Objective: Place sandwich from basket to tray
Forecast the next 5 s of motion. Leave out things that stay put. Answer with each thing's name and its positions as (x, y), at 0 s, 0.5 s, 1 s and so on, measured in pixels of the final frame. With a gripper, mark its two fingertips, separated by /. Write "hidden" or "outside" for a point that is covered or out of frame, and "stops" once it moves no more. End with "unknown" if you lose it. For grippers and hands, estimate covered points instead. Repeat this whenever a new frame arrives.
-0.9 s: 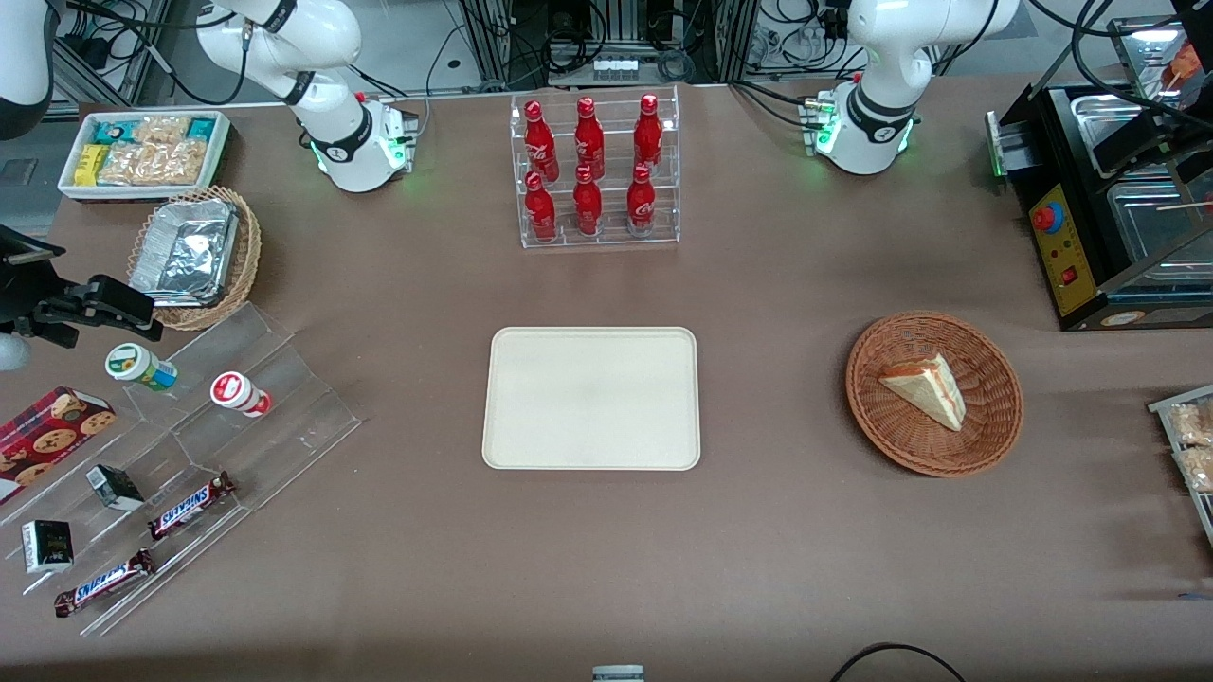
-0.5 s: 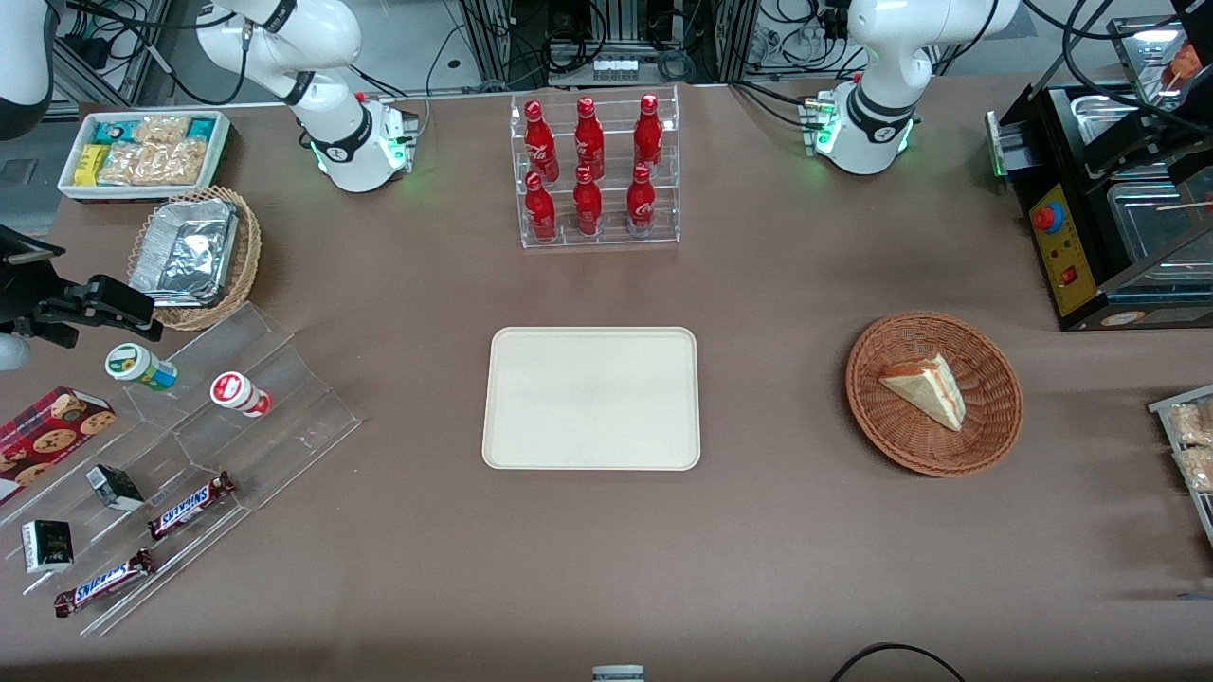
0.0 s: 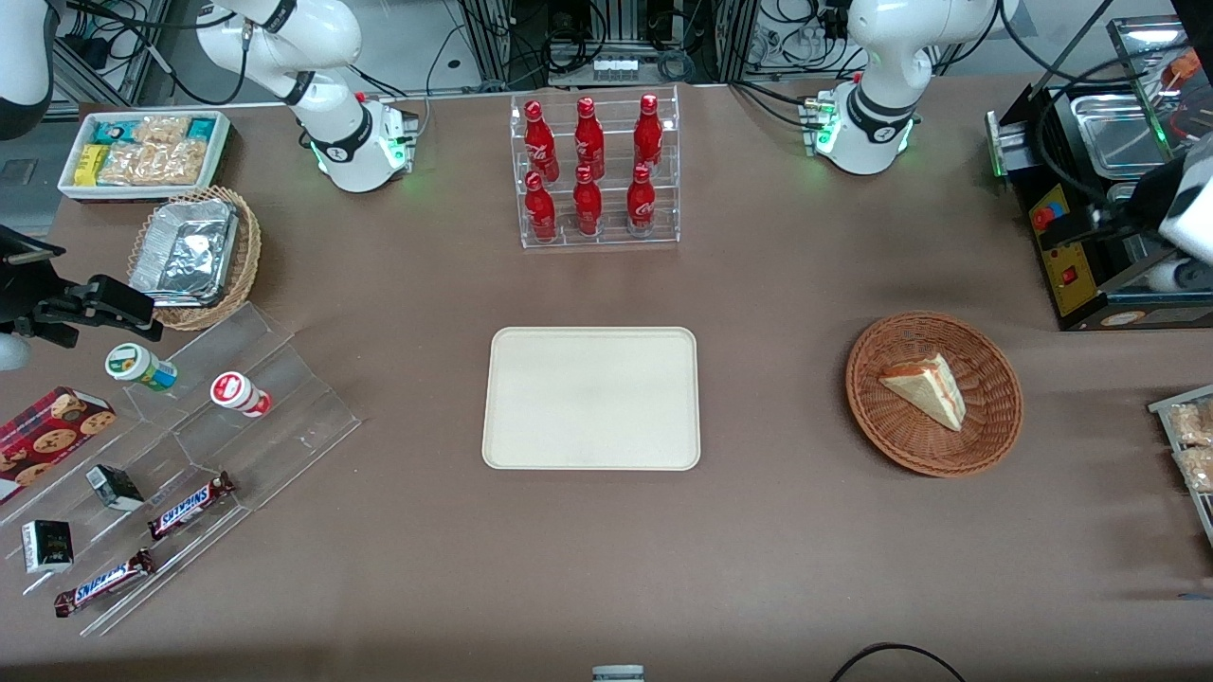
triangular sandwich: (927, 388) (927, 388) (927, 388) (927, 388) (927, 388) (927, 388) (927, 388) (928, 389) (940, 376) (897, 365) (808, 362)
gripper: (1045, 243)/(1115, 231) (1009, 294)/(1068, 276) (978, 332)/(1021, 301) (957, 367)/(987, 329) (937, 386)/(962, 347) (925, 387)/(950, 348) (921, 389)/(942, 353) (925, 383)/(933, 369) (948, 358)/(954, 351) (898, 340)/(905, 335) (802, 333)/(810, 329)

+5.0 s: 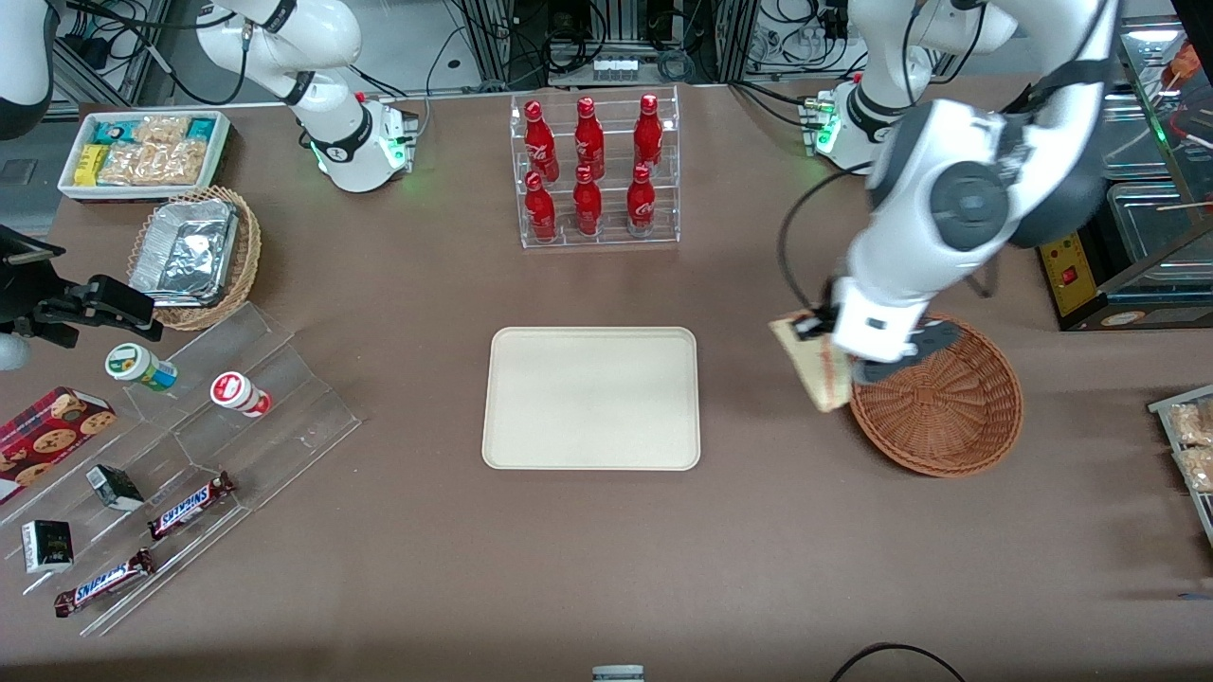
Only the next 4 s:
triangular sandwich: (815, 360) (719, 391) (686, 396) (654, 399) stops
gripper: (812, 333)/(820, 328) (711, 351)/(720, 349) (659, 367)/(667, 365) (649, 372)/(657, 371) (638, 381)/(665, 377) (631, 376)/(686, 363) (739, 335)/(803, 307) (833, 288)/(895, 252) (958, 261)/(1023, 226)

